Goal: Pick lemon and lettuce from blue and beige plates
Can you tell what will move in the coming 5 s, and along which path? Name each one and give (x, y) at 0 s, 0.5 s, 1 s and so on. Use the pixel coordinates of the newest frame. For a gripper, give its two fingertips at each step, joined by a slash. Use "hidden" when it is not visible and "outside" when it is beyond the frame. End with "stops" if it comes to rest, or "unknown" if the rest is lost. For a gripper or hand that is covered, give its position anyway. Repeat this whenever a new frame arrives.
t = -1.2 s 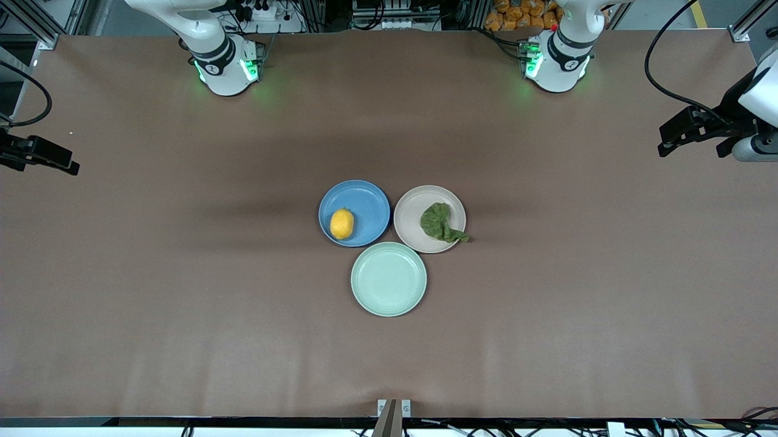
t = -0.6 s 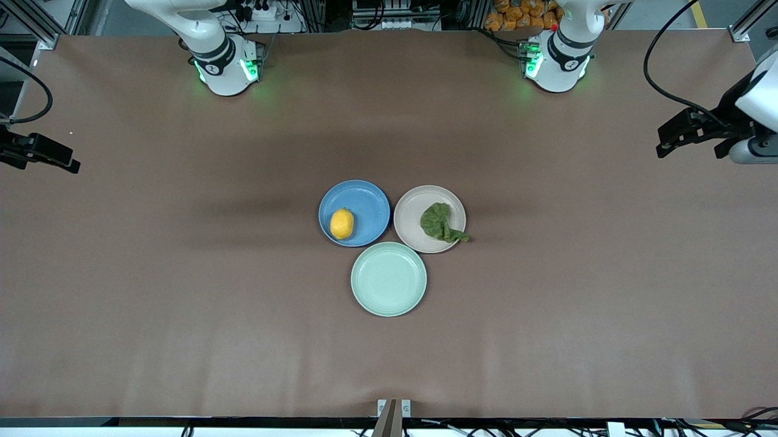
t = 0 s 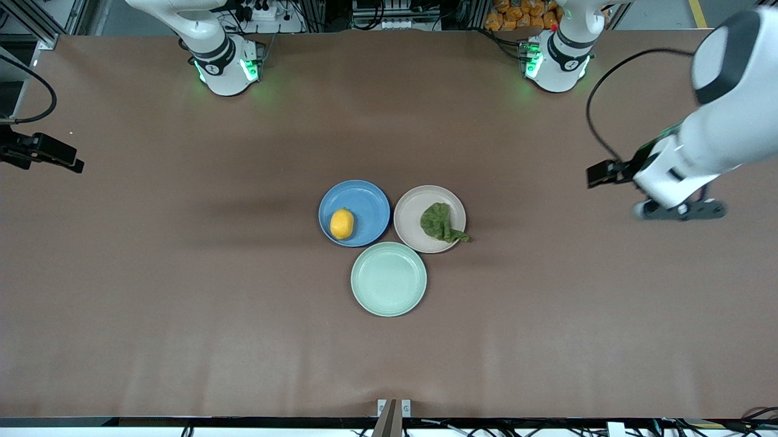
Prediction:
yellow lemon: (342, 223) (342, 223) (342, 223) (342, 223) (342, 223) (342, 223) (342, 223) (342, 223) (342, 225) (323, 233) (286, 244)
green lettuce leaf: (442, 223) (442, 223) (442, 223) (442, 223) hidden hidden hidden hidden (538, 246) (585, 251) (594, 254)
robot's left gripper: (592, 183)/(636, 183) (513, 205)/(552, 198) (458, 216)/(492, 204) (434, 221)/(464, 207) (429, 218)/(455, 205) (431, 221)/(450, 212) (439, 218)/(440, 218) (454, 231)/(455, 230) (536, 238)/(537, 237) (604, 241)/(604, 240) (591, 244)/(592, 243)
robot's right gripper: (32, 165)/(80, 168) (38, 165)/(85, 168) (107, 187)/(151, 184) (183, 204)/(221, 203) (259, 217)/(294, 222) (301, 222)/(332, 231) (322, 220)/(351, 229) (327, 221)/(356, 230) (335, 225)/(353, 231) (327, 229)/(347, 234) (274, 242)/(296, 244)

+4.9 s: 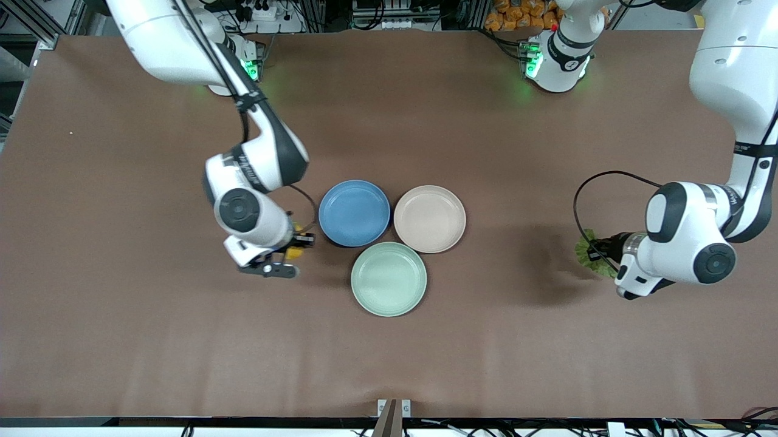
yellow lemon: (293, 244) (250, 247) (207, 250) (201, 249) (210, 247) stops
green lettuce leaf: (596, 254) (585, 254) (574, 255) stops
robot's left gripper: (594, 244)/(595, 243) (575, 242)/(576, 242) (569, 252)/(592, 243) (587, 248)/(624, 235) (606, 216)/(651, 206) (622, 178)/(674, 173) (657, 171)/(712, 166) (661, 170)/(716, 165) stops
robot's right gripper: (284, 242)/(306, 244) (224, 245)/(246, 244) (184, 257)/(206, 252) (190, 250)/(211, 246) (203, 250)/(223, 247) (196, 253)/(228, 248) (170, 253)/(205, 249) (128, 225)/(164, 222) (114, 178)/(154, 174) (86, 159)/(132, 154) (65, 148)/(115, 145)

